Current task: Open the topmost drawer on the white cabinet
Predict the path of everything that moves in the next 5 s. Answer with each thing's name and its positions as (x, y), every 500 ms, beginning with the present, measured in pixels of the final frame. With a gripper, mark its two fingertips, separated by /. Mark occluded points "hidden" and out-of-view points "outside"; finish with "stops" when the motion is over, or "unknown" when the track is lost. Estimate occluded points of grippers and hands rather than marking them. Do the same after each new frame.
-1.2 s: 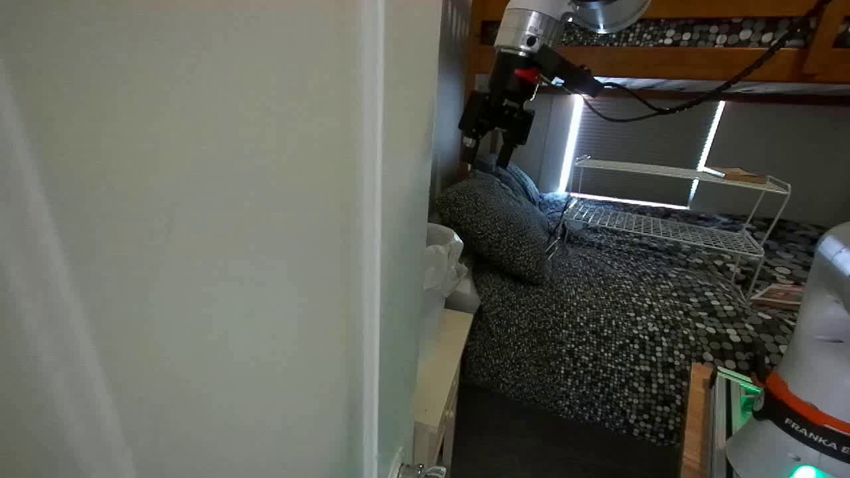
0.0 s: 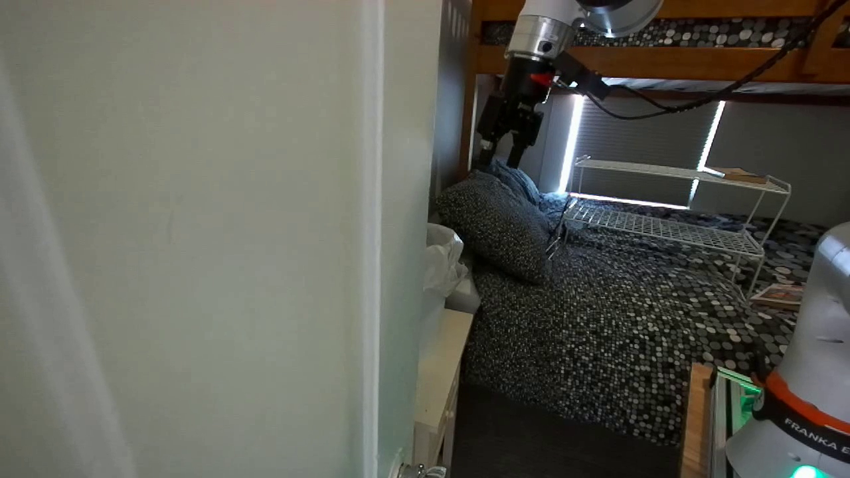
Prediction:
gripper: (511, 167)/(486, 165) (563, 189)/(560, 192) (596, 219)/(599, 225) (583, 222)/(583, 228) (554, 266)/(549, 281) (534, 303)/(528, 322) (533, 333)/(527, 354) (532, 331)/(526, 352) (518, 339)/(509, 358) (507, 360)/(501, 382) (489, 366)/(484, 389)

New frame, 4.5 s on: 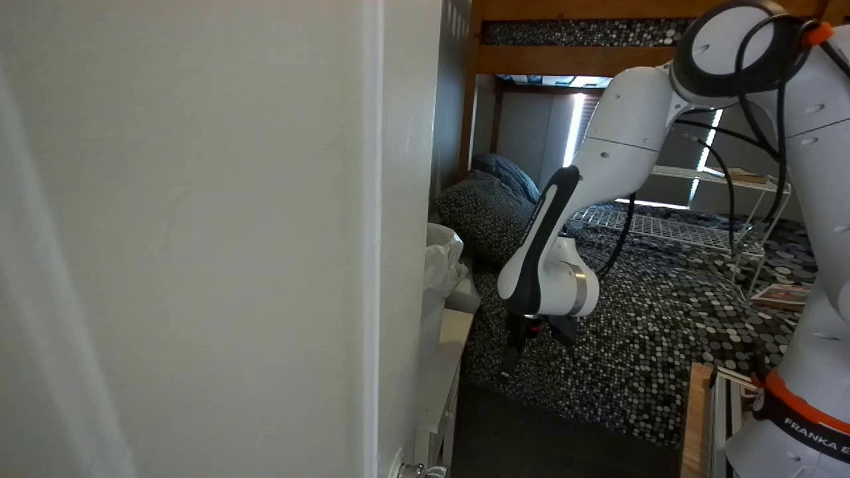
white cabinet drawer: (440, 390) (440, 390) (440, 390) (440, 390) (440, 390) (440, 390) (440, 390) (445, 391) (463, 397) (473, 401) (476, 402)
gripper: (508, 359)/(502, 380) (490, 365)/(485, 389) (479, 369)/(476, 393) (469, 368)/(467, 393) (458, 367)/(456, 392) (455, 378)/(453, 392) (451, 382)/(450, 388) (458, 384)/(457, 390) (494, 394)/(494, 400) (518, 397)/(518, 402) (525, 397)/(526, 411)

